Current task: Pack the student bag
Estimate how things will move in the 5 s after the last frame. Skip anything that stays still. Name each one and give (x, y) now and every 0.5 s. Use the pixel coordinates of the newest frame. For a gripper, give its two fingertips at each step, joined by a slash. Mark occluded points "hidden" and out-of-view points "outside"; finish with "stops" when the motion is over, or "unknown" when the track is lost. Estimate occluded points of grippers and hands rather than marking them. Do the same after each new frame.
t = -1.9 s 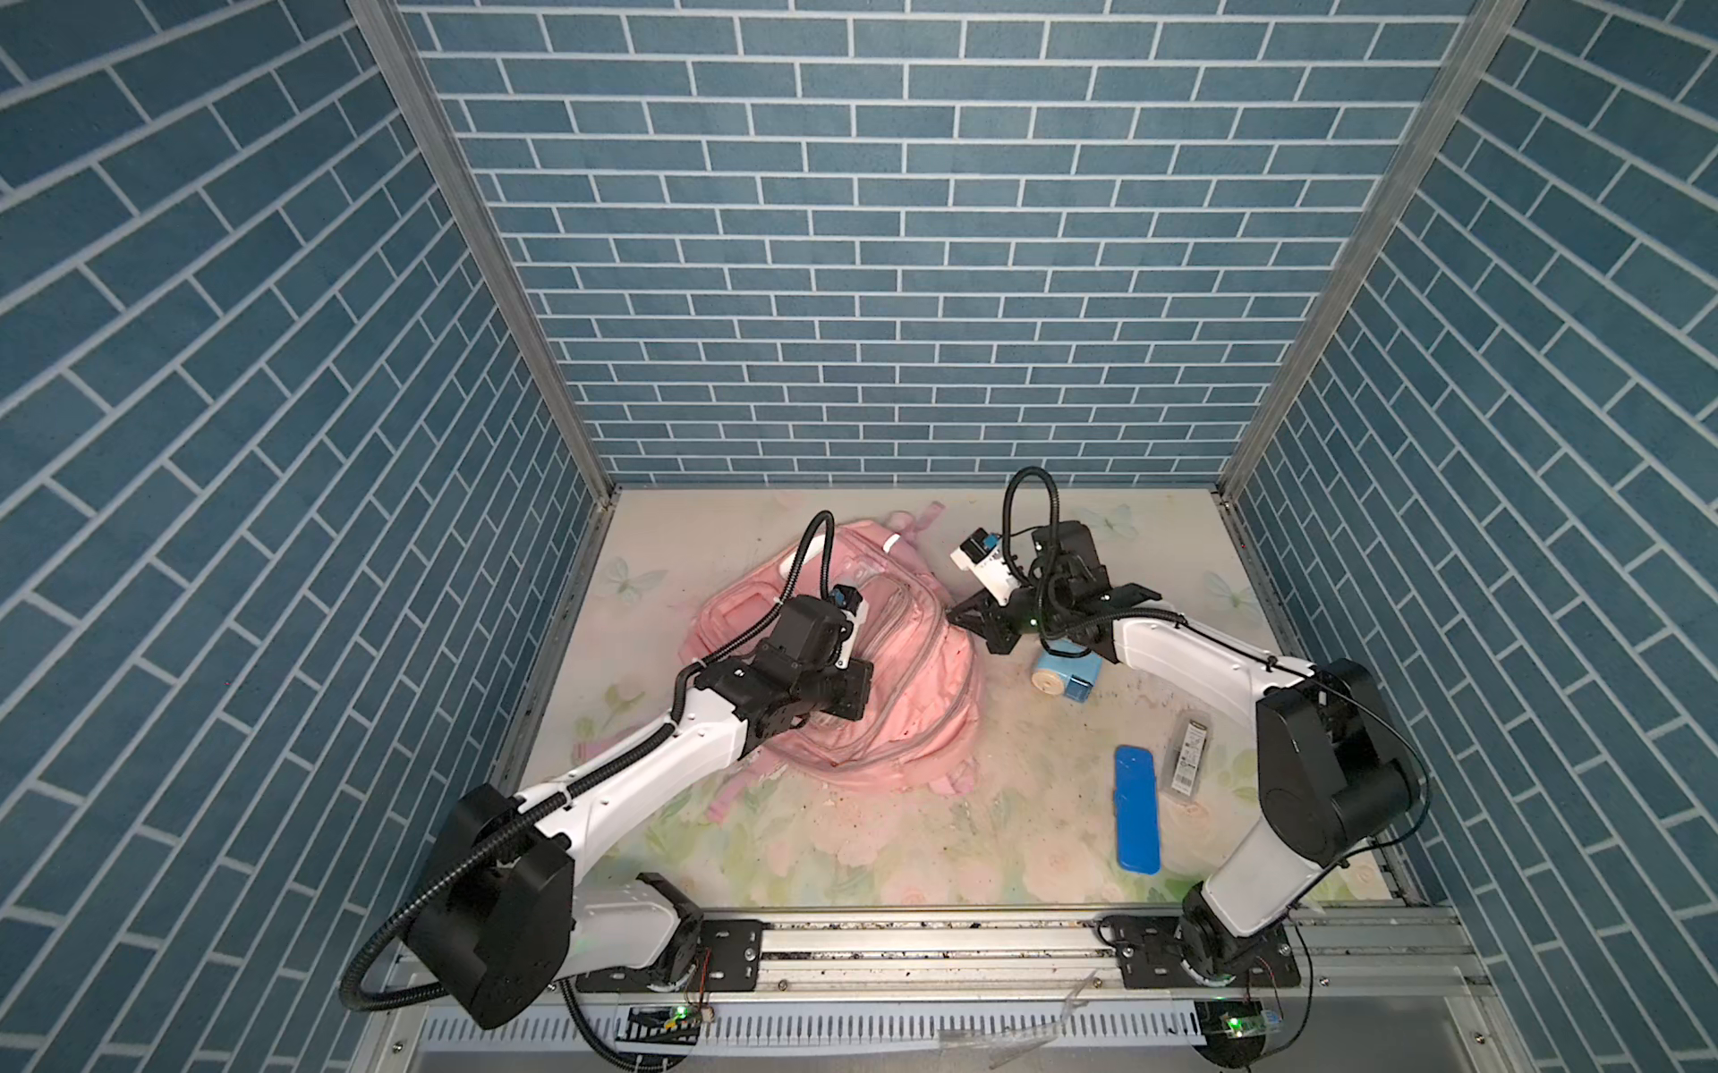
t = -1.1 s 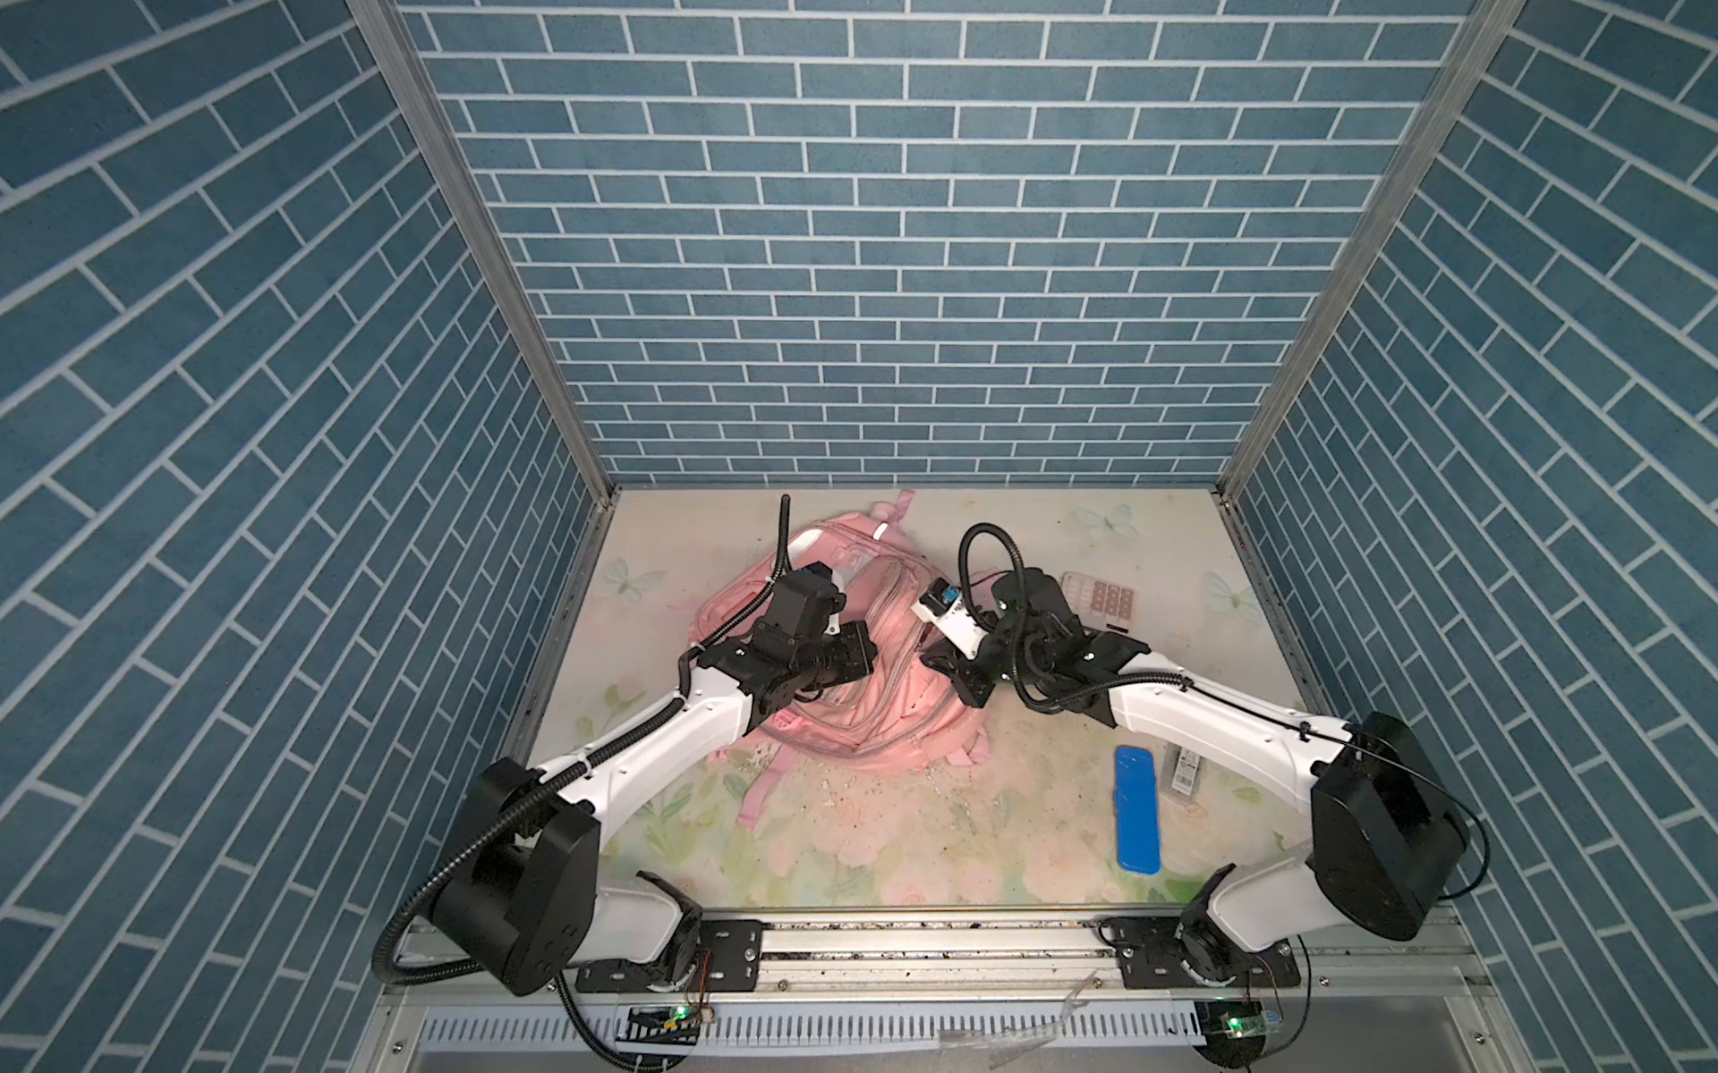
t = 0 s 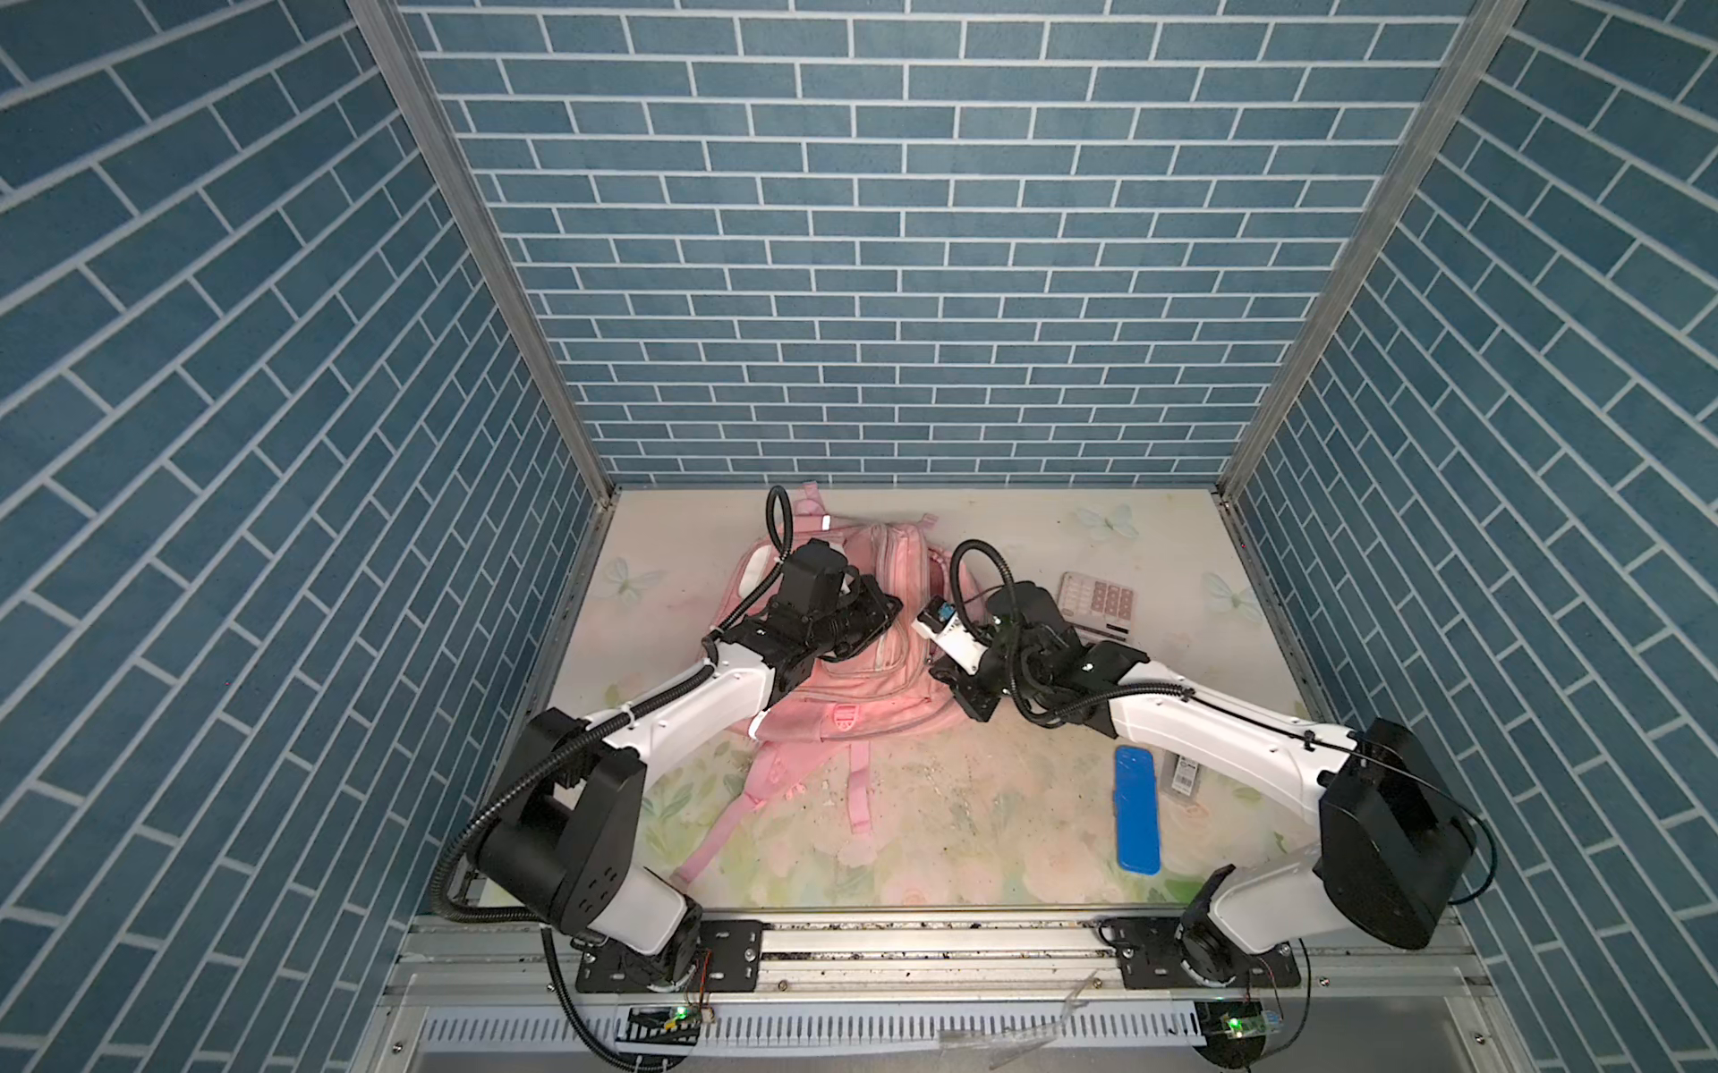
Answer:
pink backpack: (859, 636) (864, 625) (875, 620) (896, 611) (901, 608) (879, 614) (839, 620) (821, 624) stops
robot's left gripper: (898, 601)/(899, 600) (901, 575)/(902, 574) (904, 556)/(905, 554) (914, 523)/(915, 521) (918, 517)/(918, 516) (884, 552)/(885, 552) (840, 585)/(841, 585) (860, 616)/(904, 619) (861, 633)/(908, 640) (847, 635)/(898, 641) (837, 636)/(888, 648)
robot's right gripper: (931, 675)/(933, 672) (919, 681)/(921, 679) (915, 671)/(917, 668) (891, 666)/(893, 663) (867, 662)/(869, 660) (878, 669)/(906, 630) (1037, 615)/(1085, 609) (1055, 665)/(1114, 676) (1044, 653)/(1101, 668) stops

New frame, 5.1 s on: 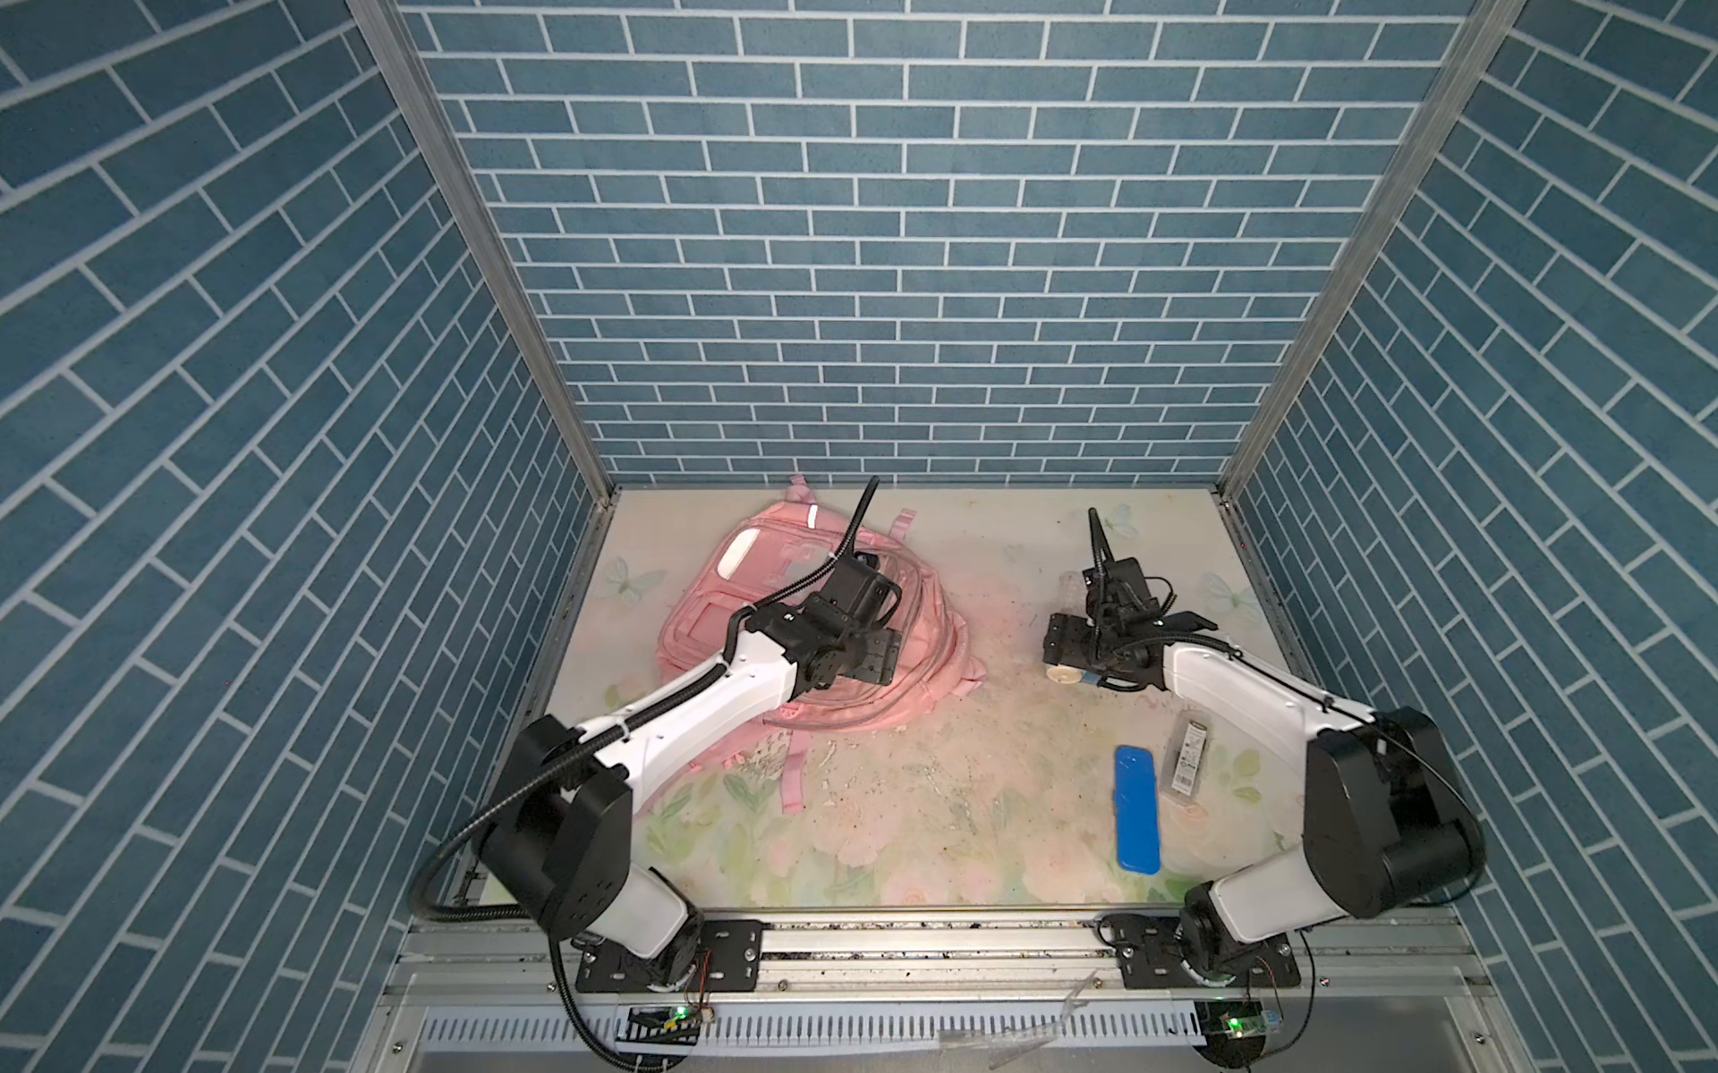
small light blue sharpener: (1076, 663) (1071, 657) (1029, 638) (924, 591) (873, 599) (878, 622) hidden hidden hidden hidden hidden
robot's left gripper: (839, 640)/(889, 652) (850, 632)/(875, 639) (857, 607)/(858, 607) (816, 580)/(817, 580) (814, 576)/(816, 576) (817, 580)/(818, 580) (822, 585)/(824, 585) (865, 629)/(866, 629) (911, 658)/(954, 667) (952, 654)/(996, 666) (956, 647)/(1000, 659)
robot's right gripper: (1047, 643)/(1103, 656) (1045, 644)/(1099, 656) (1017, 639)/(1069, 647) (898, 585)/(946, 586) (829, 603)/(876, 602) (834, 600)/(887, 593) (861, 612)/(912, 598) (1025, 661)/(1086, 664) (1089, 743)/(1155, 768) (1096, 780)/(1163, 811) (1093, 667)/(1155, 699)

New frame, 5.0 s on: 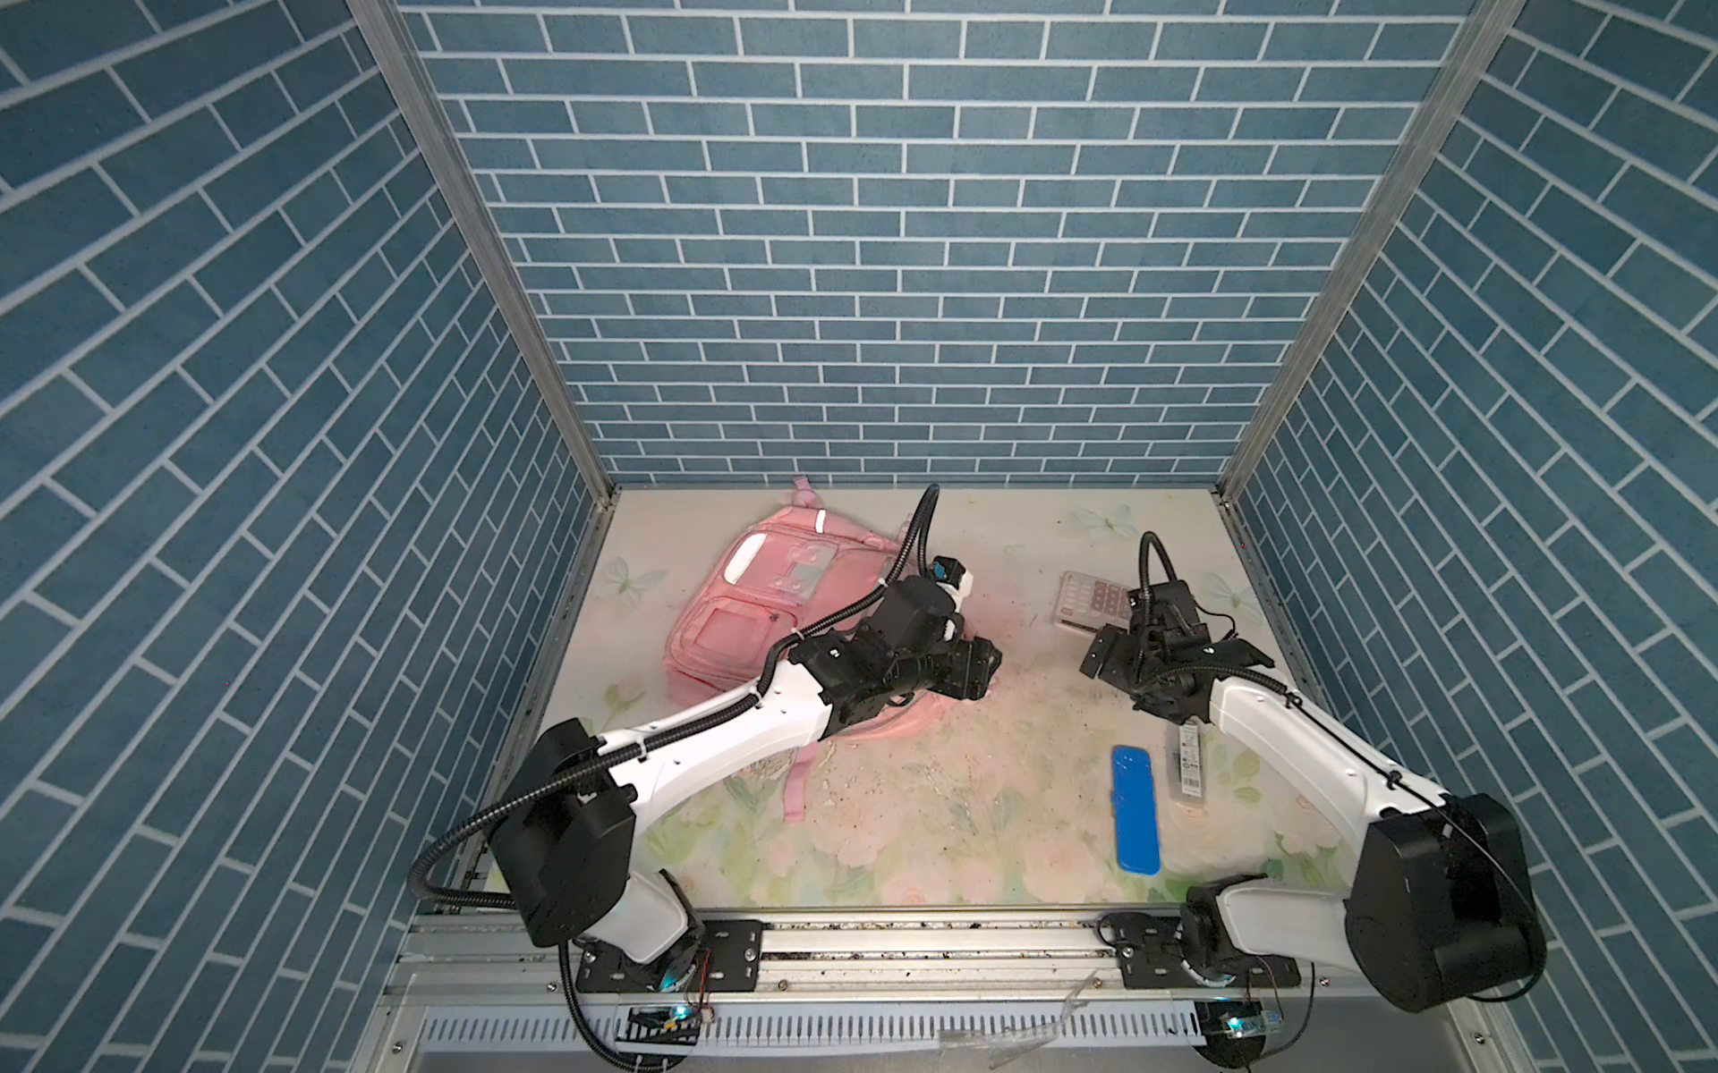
pink backpack: (819, 625) (819, 625) (819, 625) (819, 625) (819, 625) (820, 625) (828, 626) (843, 630) (843, 632) (849, 635) (860, 637)
pink calculator: (1095, 606) (1095, 606) (1092, 604) (1075, 584) (1045, 594) (1011, 617) (982, 614) (933, 596) (905, 602) hidden hidden
robot's left gripper: (955, 646)/(999, 658) (926, 644)/(970, 651) (911, 642)/(956, 645) (871, 642)/(918, 648) (855, 649)/(903, 660) (853, 642)/(879, 648) (839, 604)/(841, 604) (833, 593)/(834, 593) (843, 598)/(844, 598) stops
robot's right gripper: (1093, 659)/(1153, 692) (1087, 609)/(1106, 659) (1081, 623)/(1086, 646) (1083, 617)/(1085, 623) (1060, 612)/(1064, 617) (1033, 648)/(1038, 652) (1010, 639)/(1015, 642) (958, 622)/(963, 625) (933, 619)/(938, 622) (860, 622)/(874, 630) (908, 608)/(943, 626)

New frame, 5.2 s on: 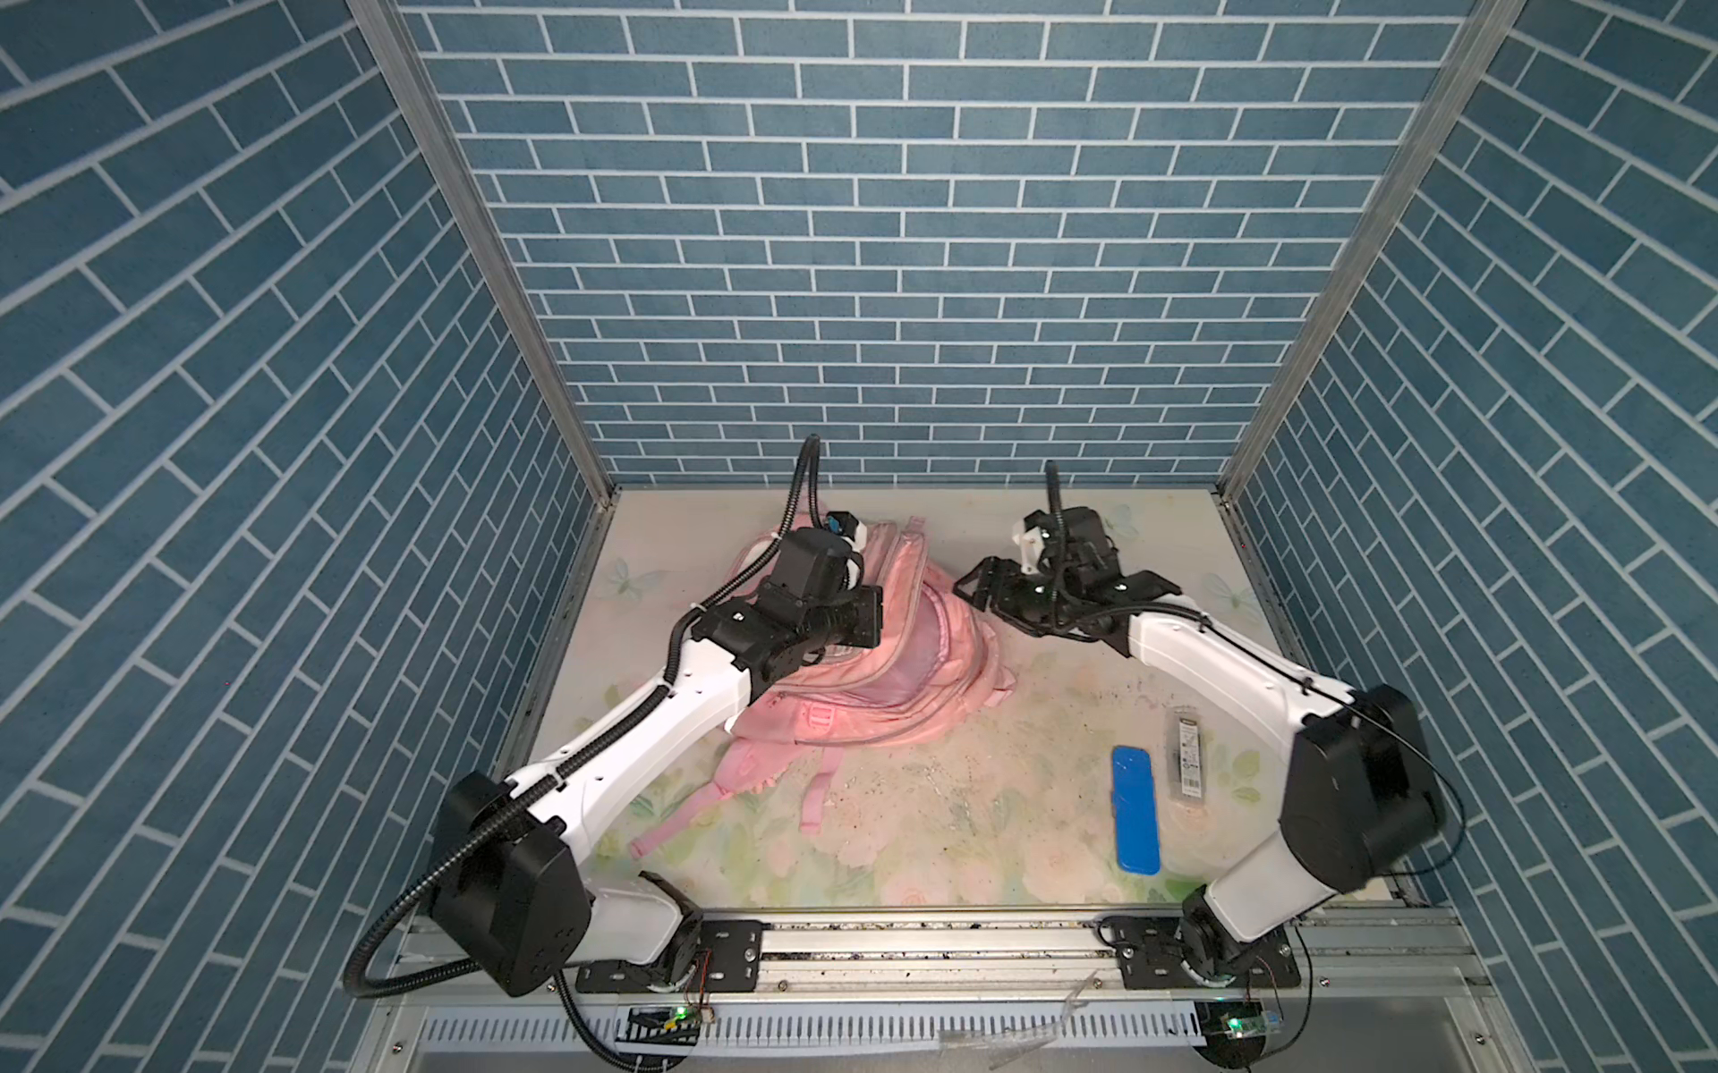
pink backpack: (864, 638) (886, 645) (889, 643) (889, 630) (889, 623) (890, 624) (893, 630) (899, 639) (905, 641) stops
robot's left gripper: (880, 604)/(881, 604) (940, 605)/(965, 609) (854, 645)/(879, 691) (824, 677)/(842, 724) (834, 689)/(851, 729) (840, 680)/(853, 703) (858, 691)/(859, 694) (887, 700)/(889, 702) (910, 695)/(913, 696) (927, 691)/(930, 691) (937, 688)/(939, 689)
robot's right gripper: (957, 588)/(993, 607) (1041, 614)/(1076, 632) (988, 694)/(1017, 708) (1010, 675)/(1012, 676) (1021, 626)/(1038, 636) (1036, 627)/(1064, 628) (992, 650)/(1015, 637) (931, 699)/(949, 681) (939, 697)/(965, 674) (953, 683)/(979, 666) (949, 681)/(982, 660)

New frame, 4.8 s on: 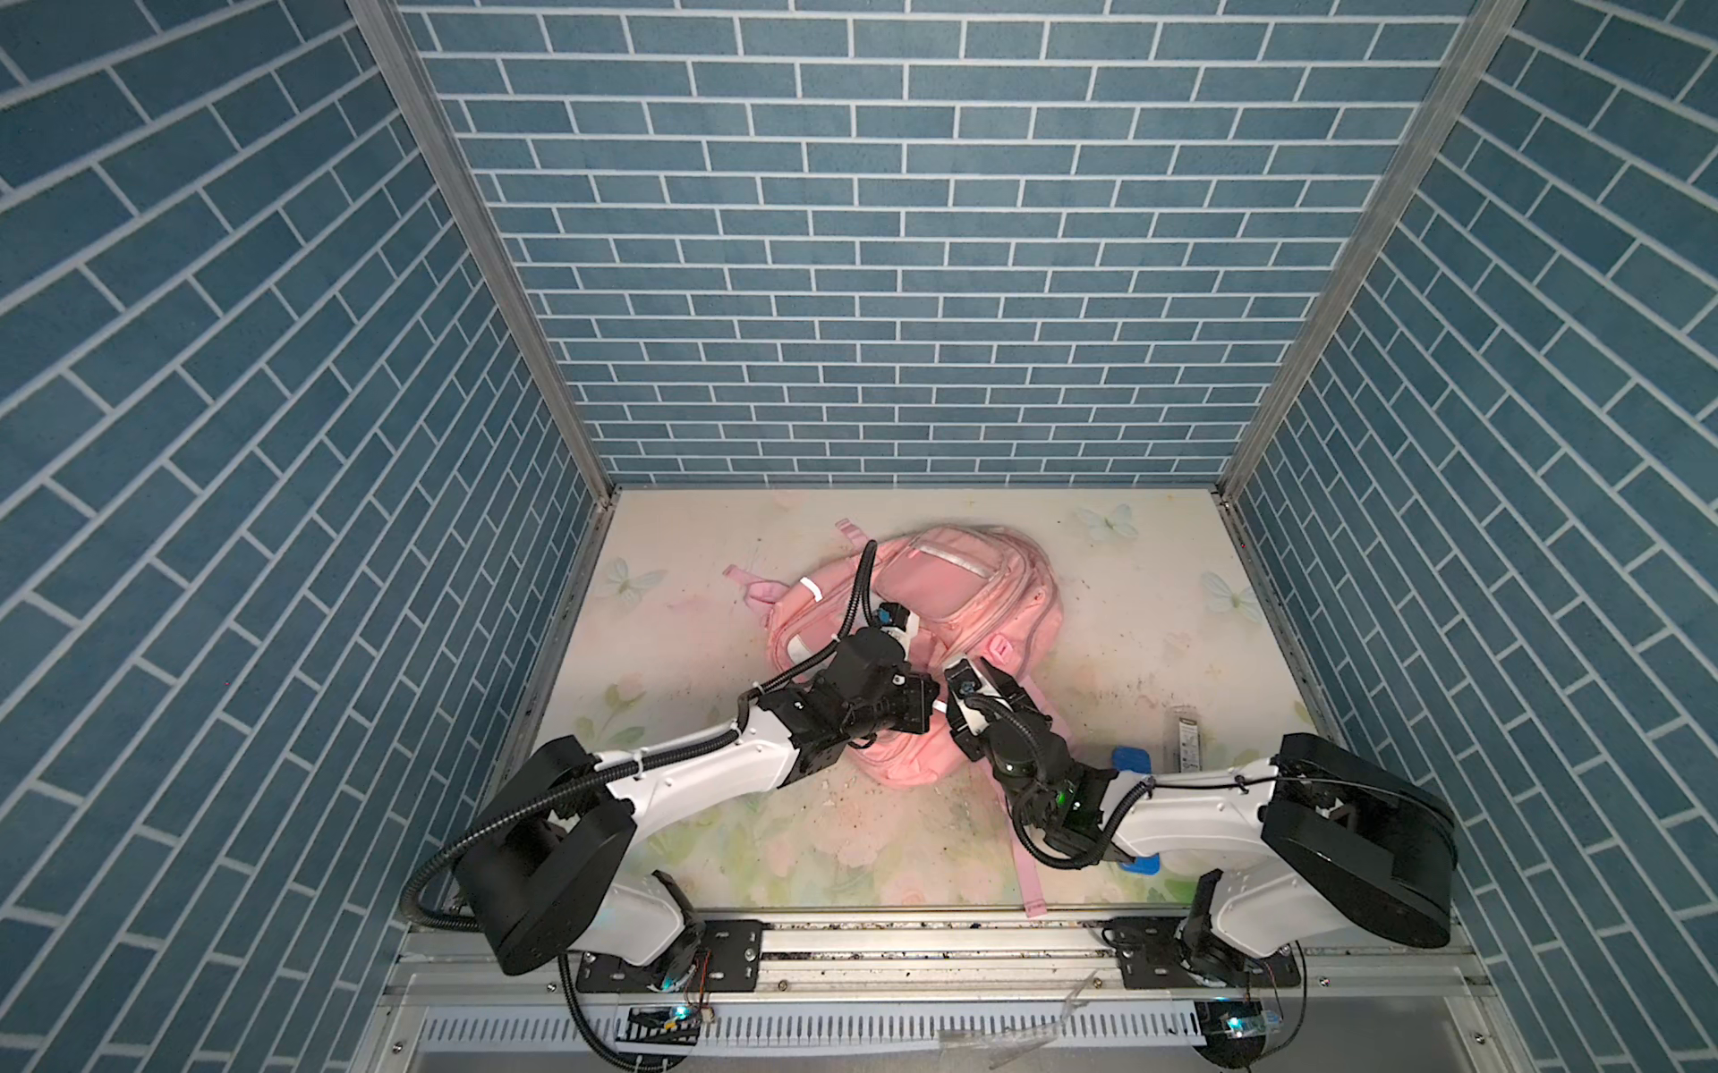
robot's left gripper: (936, 689)/(939, 689) (943, 683)/(945, 684) (947, 681)/(949, 682) (947, 683)/(950, 684) (946, 682)/(949, 682) (935, 690)/(938, 691) (886, 697)/(889, 699) (855, 678)/(857, 680) (838, 662)/(865, 661) (854, 704)/(875, 670) (866, 714)/(879, 678)
robot's right gripper: (951, 681)/(982, 662) (972, 671)/(995, 658) (965, 673)/(981, 662) (977, 664)/(986, 658) (968, 659)/(972, 656) (977, 664)/(980, 662) (996, 661)/(999, 659) (972, 679)/(975, 677) (948, 673)/(951, 671) (945, 681)/(948, 679) (941, 692)/(944, 690)

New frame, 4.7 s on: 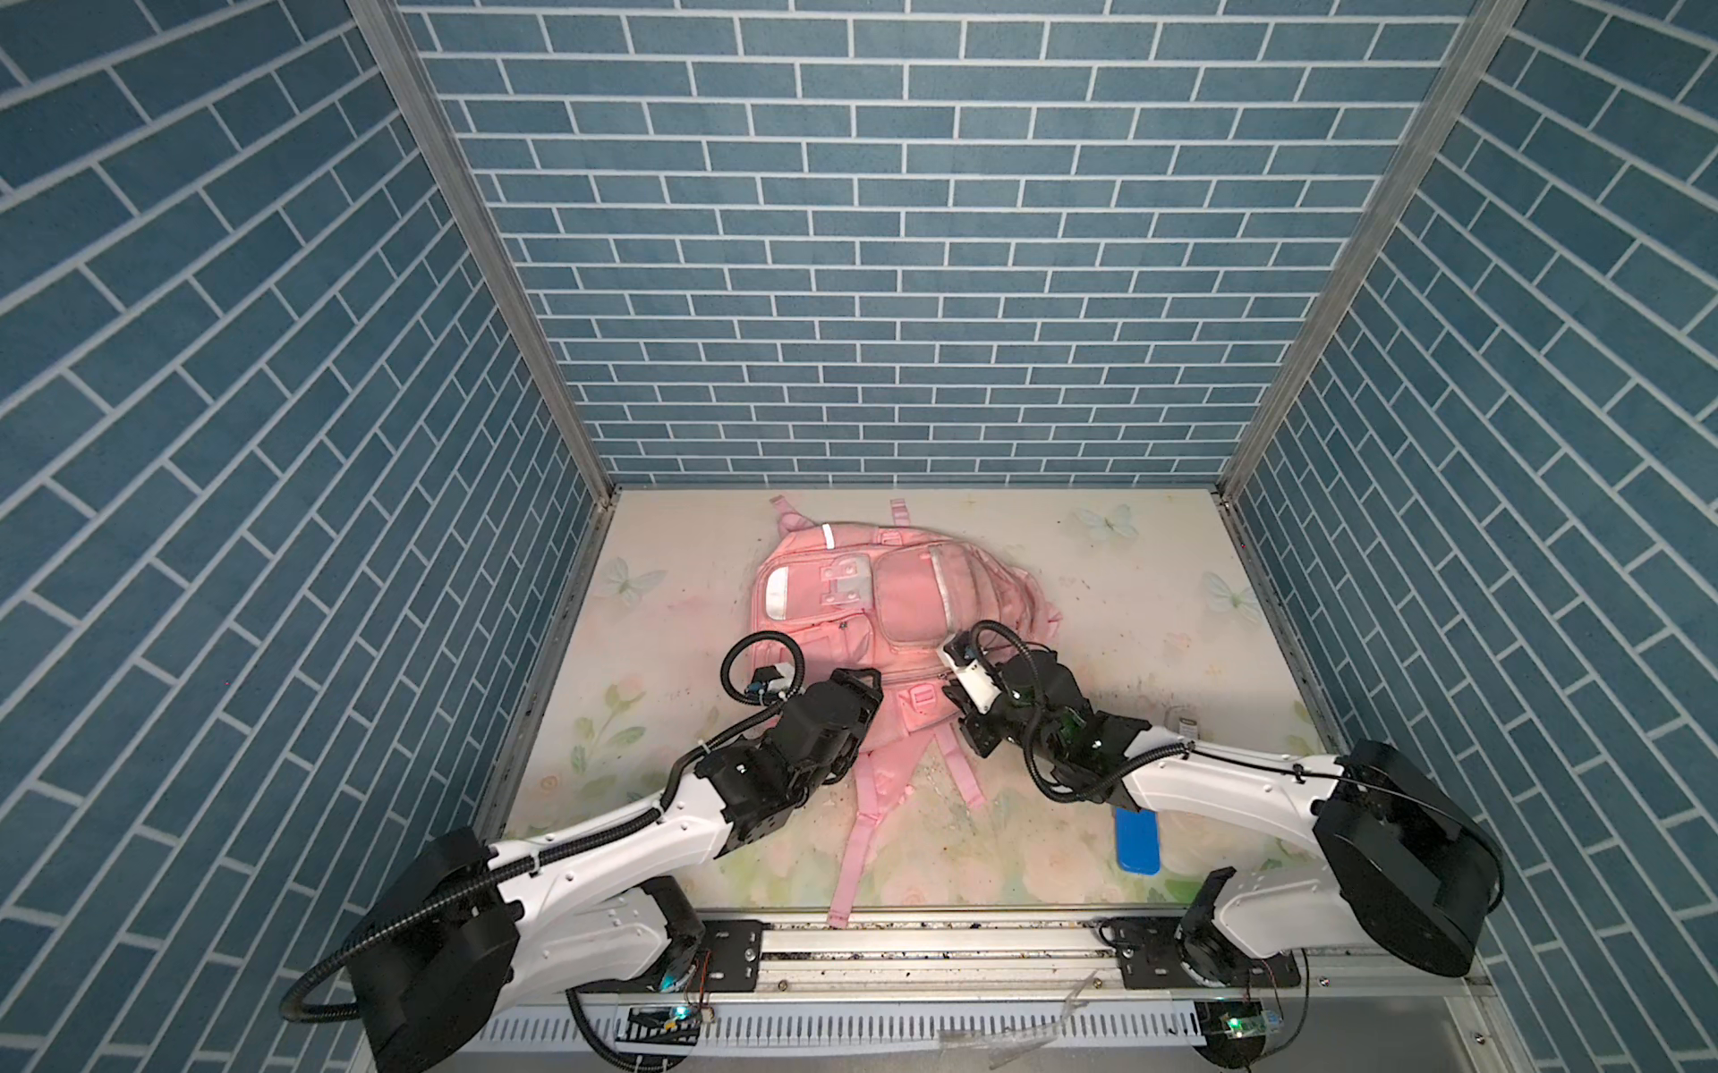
robot's left gripper: (860, 712)/(877, 675) (873, 705)/(885, 672) (887, 684)/(888, 682) (874, 675)/(875, 673) (851, 682)/(852, 680) (823, 647)/(826, 644) (821, 657)/(843, 632) (885, 704)/(900, 675) (884, 683)/(886, 681) (849, 675)/(850, 673) (793, 650)/(806, 632)
robot's right gripper: (944, 691)/(947, 688) (938, 698)/(941, 695) (939, 707)/(941, 704) (966, 685)/(969, 682) (999, 656)/(1002, 654) (966, 687)/(969, 684) (938, 696)/(940, 693) (935, 699)/(937, 696) (942, 698)/(945, 695) (995, 665)/(997, 663) (953, 691)/(955, 688)

